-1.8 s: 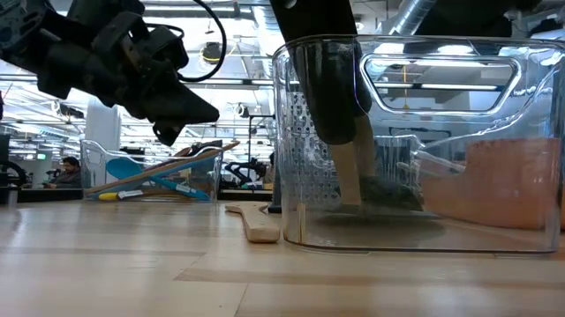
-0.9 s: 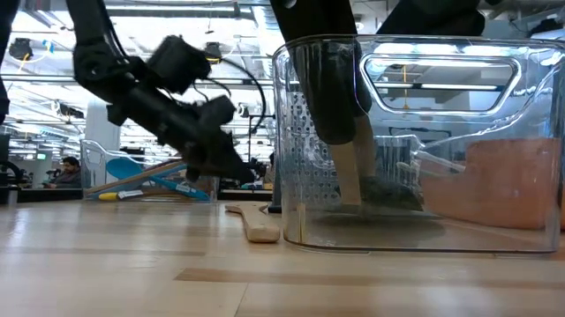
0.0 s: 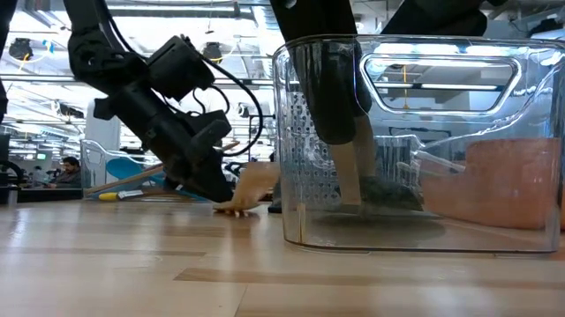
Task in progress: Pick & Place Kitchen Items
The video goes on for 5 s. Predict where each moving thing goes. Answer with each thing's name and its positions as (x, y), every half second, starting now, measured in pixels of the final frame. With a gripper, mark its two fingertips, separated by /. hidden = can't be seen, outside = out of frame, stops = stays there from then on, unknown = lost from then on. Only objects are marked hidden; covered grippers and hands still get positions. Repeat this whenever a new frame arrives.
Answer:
wooden slotted spatula: (249, 189) (197, 186) (146, 183) (119, 175) (92, 166) (77, 164) (71, 166) stops
clear bin with black-handled graters: (418, 145) (418, 145) (418, 145) (418, 145) (418, 145) (418, 145) (418, 145) (418, 145) (411, 146) (410, 146) (395, 151)
robot's left gripper: (221, 221)/(221, 221) (193, 226)/(193, 226) (137, 216)/(137, 216) (125, 220)/(125, 220) (101, 217)/(101, 217) (123, 237)/(123, 237) (131, 231)/(131, 231) (136, 229)/(136, 229) stops
robot's right gripper: (385, 41)/(385, 41) (385, 40)/(385, 40) (331, 15)/(331, 15) outside outside outside outside outside outside (399, 78)/(399, 78) (388, 119)/(388, 119)

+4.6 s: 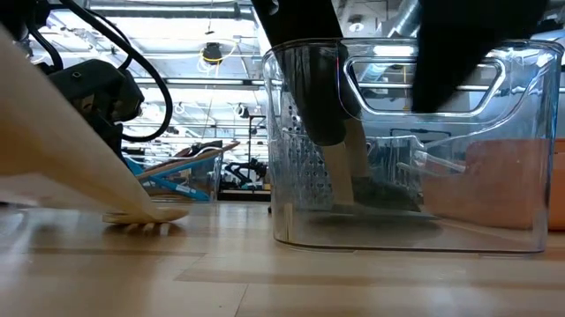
wooden slotted spatula: (69, 167) (69, 167) (69, 167) (71, 177) (77, 202) (77, 213) (71, 211) (73, 207) (79, 203) (86, 206) (93, 232)
clear bin with black-handled graters: (410, 146) (392, 153) (374, 159) (363, 163) stops
robot's left gripper: (138, 227)/(138, 227) (139, 227)/(139, 227) (139, 227)/(139, 227) (139, 227)/(139, 227) (159, 212)/(159, 212) (166, 212)/(166, 212) (135, 218)/(135, 218) (133, 220)/(133, 220) (170, 214)/(170, 214) (178, 213)/(178, 213) (192, 156)/(193, 156)
robot's right gripper: (413, 100)/(413, 100) (380, 120)/(380, 120) (358, 158)/(358, 158) (364, 130)/(364, 130) (357, 53)/(357, 53) outside outside outside outside outside outside

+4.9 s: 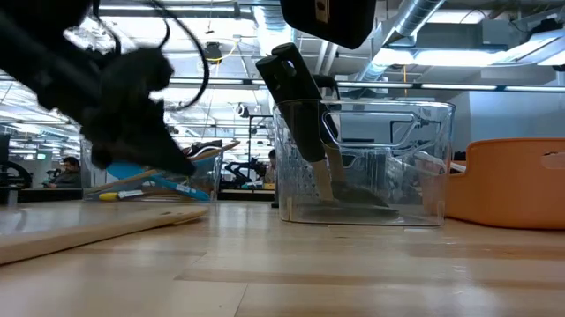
wooden slotted spatula: (93, 232) (93, 232) (93, 234) (181, 257) (313, 243) (313, 243) (312, 242) (299, 202) (303, 193) stops
robot's left gripper: (189, 178)/(189, 177) (62, 169)/(62, 168) outside (134, 280)/(134, 280) (225, 228)/(225, 228) (178, 202)/(178, 202) (181, 180)/(181, 180) (148, 208)/(148, 208) stops
robot's right gripper: outside outside outside outside outside outside outside outside (364, 8)/(364, 8) (366, 106)/(369, 116) (374, 157)/(374, 155)

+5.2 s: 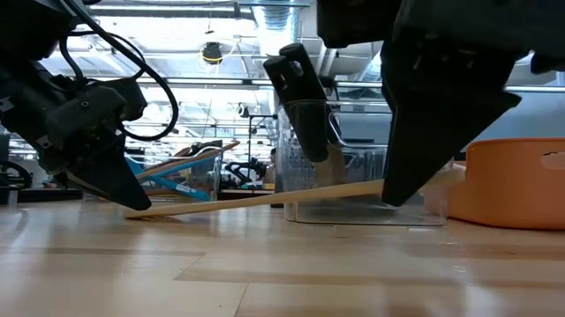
wooden slotted spatula: (302, 195) (302, 195) (300, 196) (304, 197) (305, 187) (294, 90) hidden hidden hidden hidden hidden
clear bin with black-handled graters: (365, 163) (365, 164) (365, 164) (367, 163) (374, 162) stops
robot's left gripper: (144, 210)/(144, 210) (144, 210)/(144, 210) (144, 210)/(144, 210) (145, 209)/(145, 209) (169, 98)/(169, 98) (173, 46)/(173, 45) (171, 5)/(171, 5) outside outside outside outside
robot's right gripper: (389, 197)/(388, 185) (390, 208)/(389, 194) (389, 207)/(389, 201) (402, 204)/(401, 199) (405, 193)/(404, 188) (412, 96)/(409, 97) outside outside outside outside outside

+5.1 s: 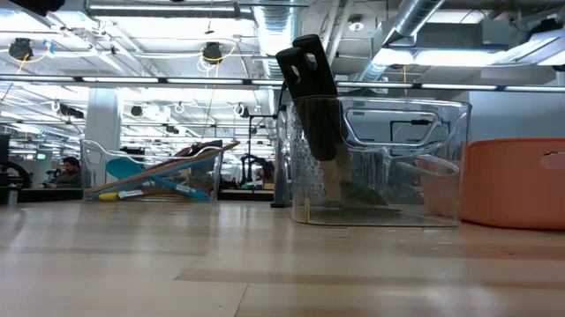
wooden slotted spatula: hidden hidden hidden (298, 7) (290, 11) (259, 30) (245, 38) (239, 41) (231, 44) (222, 47) (213, 50)
robot's left gripper: outside outside outside outside outside outside outside (235, 3)/(235, 2) (236, 27)/(236, 27) (235, 46)/(235, 46) (225, 52)/(225, 52)

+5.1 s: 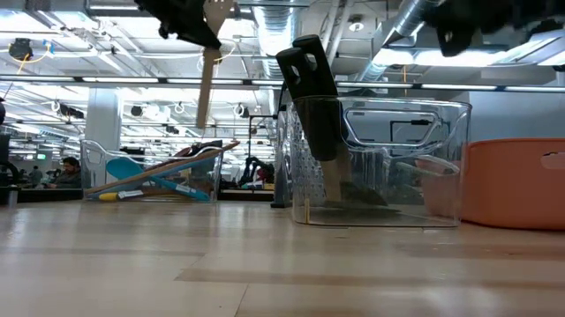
wooden slotted spatula: (211, 51) (191, 88) (171, 126) (156, 162) (159, 166) stops
robot's left gripper: (220, 47)/(220, 47) (187, 76)/(187, 76) (173, 113)/(173, 113) (171, 160)/(171, 160) (177, 137)/(182, 138) (176, 88)/(178, 86) (177, 66)/(177, 66) (164, 42)/(164, 42) (151, 42)/(151, 42) (136, 13)/(136, 13) (139, 16)/(139, 16)
robot's right gripper: (424, 10)/(424, 10) (403, 59)/(403, 59) (384, 75)/(384, 75) (381, 83)/(381, 83) (383, 89)/(383, 89) (383, 88)/(383, 88) (395, 63)/(395, 63) (439, 45)/(439, 45) (457, 38)/(457, 38) (456, 37)/(456, 37) (467, 24)/(467, 24)

